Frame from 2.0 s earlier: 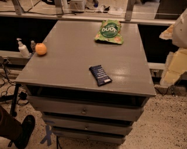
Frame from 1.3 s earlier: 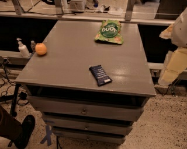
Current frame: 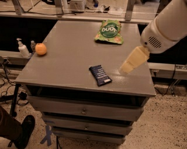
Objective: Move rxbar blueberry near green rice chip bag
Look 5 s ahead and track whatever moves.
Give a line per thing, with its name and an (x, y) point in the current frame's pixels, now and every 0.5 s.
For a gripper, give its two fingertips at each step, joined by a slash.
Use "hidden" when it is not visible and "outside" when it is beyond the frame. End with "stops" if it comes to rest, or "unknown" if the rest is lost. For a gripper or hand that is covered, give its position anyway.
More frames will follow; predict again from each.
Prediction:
robot gripper with yellow fingers: (121, 73)/(124, 67) (112, 77)/(116, 71) (105, 80)/(109, 73) (100, 79)/(105, 72) (95, 78)/(101, 71) (91, 79)/(97, 72) (86, 84)/(94, 75) (86, 85)/(95, 76) (87, 84)/(95, 76) (88, 82)/(95, 75) (90, 80)/(93, 77)

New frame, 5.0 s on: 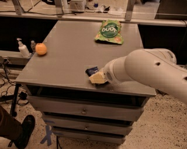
dark blue rxbar blueberry: (97, 77) (97, 77) (97, 77) (113, 62) (118, 54) (120, 52) (124, 48) (128, 44) stops
robot gripper with yellow fingers: (90, 80)/(93, 77) (90, 80)/(93, 77) (90, 80)/(93, 77) (107, 65)/(109, 62) (112, 56)/(114, 54) (113, 55)/(115, 52) (118, 52)/(120, 49) (123, 47)/(124, 44) (125, 46)/(126, 43) stops

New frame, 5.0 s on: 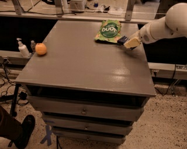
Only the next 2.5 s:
dark blue rxbar blueberry: (129, 43) (130, 42) (130, 44) (130, 46) stops
robot gripper with yellow fingers: (125, 46)/(126, 43) (126, 45)/(127, 42) (125, 48)/(127, 41) (123, 51)/(127, 42) (124, 50)/(128, 42) (132, 43)/(136, 37)

